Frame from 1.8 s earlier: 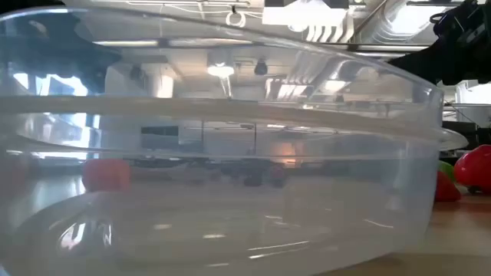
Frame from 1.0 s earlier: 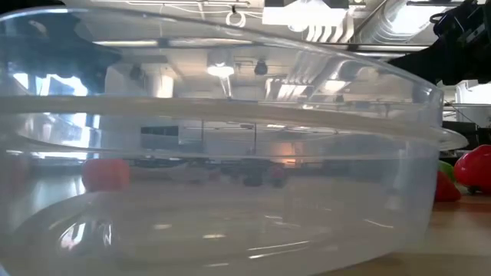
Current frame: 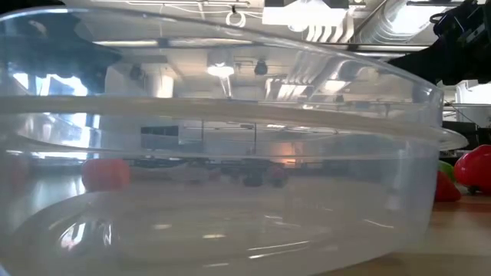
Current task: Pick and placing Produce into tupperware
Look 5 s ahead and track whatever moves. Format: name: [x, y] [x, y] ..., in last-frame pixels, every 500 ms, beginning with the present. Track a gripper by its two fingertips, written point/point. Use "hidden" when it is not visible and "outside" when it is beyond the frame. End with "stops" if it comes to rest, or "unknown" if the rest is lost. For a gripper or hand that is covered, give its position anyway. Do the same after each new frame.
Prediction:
robot's left gripper: [120, 55]/[120, 55] [120, 54]/[120, 54] [120, 55]/[120, 55] [120, 54]/[120, 54] [120, 35]/[120, 35] outside outside [216, 57]/[216, 57] [206, 104]/[206, 104] [201, 108]/[201, 108] [187, 124]/[187, 124]
robot's right gripper: [387, 67]/[387, 67] [387, 67]/[387, 67] [387, 67]/[387, 67] [386, 67]/[386, 67] [386, 51]/[386, 51] [388, 34]/[388, 34] [389, 25]/[389, 25] [390, 25]/[390, 25] [389, 13]/[389, 13] [332, 6]/[332, 6] [275, 66]/[275, 66]

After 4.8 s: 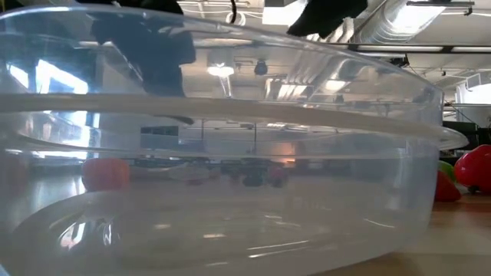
clear plastic container: [218, 146] [220, 147] [223, 148] [242, 153] [277, 163] [274, 165] [264, 165] [263, 165] [275, 165] [287, 166] [292, 166]
robot's left gripper: [193, 116]/[193, 116] [176, 118]/[176, 118] [135, 71]/[135, 71] [132, 54]/[132, 54] stops
robot's right gripper: [290, 35]/[290, 35] [270, 110]/[270, 110] [275, 121]/[275, 121] [261, 151]/[261, 151] [252, 155]/[252, 155] [254, 159]/[254, 159] [258, 159]/[258, 159] [262, 161]/[262, 161] [265, 166]/[265, 166] [279, 169]/[279, 169] [266, 143]/[266, 143]

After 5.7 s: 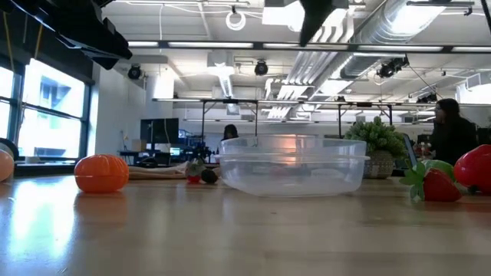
small dark berry: hidden hidden hidden hidden hidden hidden hidden hidden hidden [391, 166] [296, 68]
robot's right gripper: [303, 47]/[303, 47] [407, 76]/[407, 76] [429, 119]/[439, 120] [416, 143]/[431, 145] [417, 168]/[434, 168] [424, 183]/[441, 181] [415, 185]/[431, 183] [419, 185]/[429, 184] [415, 185]/[425, 184] [383, 171]/[392, 171] [289, 67]/[293, 73]

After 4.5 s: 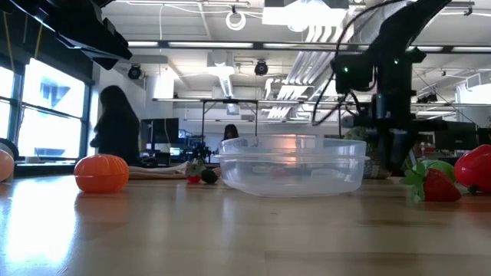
small dark berry: [391, 166] [296, 68] [275, 54] [282, 156] [292, 169] [292, 175] stops
robot's right gripper: [383, 171]/[392, 171] [289, 67]/[293, 73] [270, 56]/[270, 62] [280, 156]/[280, 158] [293, 164]/[293, 165] [291, 162]/[291, 163] [303, 84]/[304, 88] [393, 45]/[394, 51] [452, 116]/[449, 121] outside [472, 200]/[460, 196]

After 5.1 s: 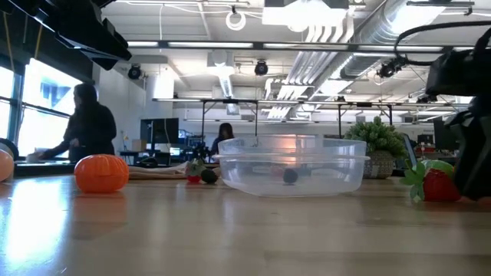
red strawberry with green leaves: [433, 184] [428, 183] [427, 183] [427, 183] [426, 183] [426, 183] [419, 181] [399, 129] [319, 42] [289, 122] [286, 159]
robot's right gripper: [466, 202]/[454, 197] [463, 202]/[447, 200] [443, 193]/[438, 198] [417, 189]/[419, 198] [422, 192]/[423, 200] [422, 194]/[423, 199] [413, 190]/[414, 195] [406, 147]/[402, 159] [302, 19]/[302, 30] [278, 124]/[279, 128] [284, 172]/[285, 173]

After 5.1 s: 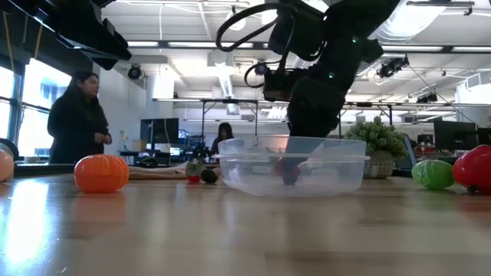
robot's right gripper: [283, 172]/[284, 173] [284, 173]/[285, 174] [281, 162]/[282, 163] [316, 129]/[318, 127] [379, 88]/[386, 85] [412, 123]/[425, 126] [422, 149]/[434, 150] [415, 146]/[433, 150] [417, 159]/[436, 159] [425, 187]/[444, 181] [417, 191]/[435, 185]

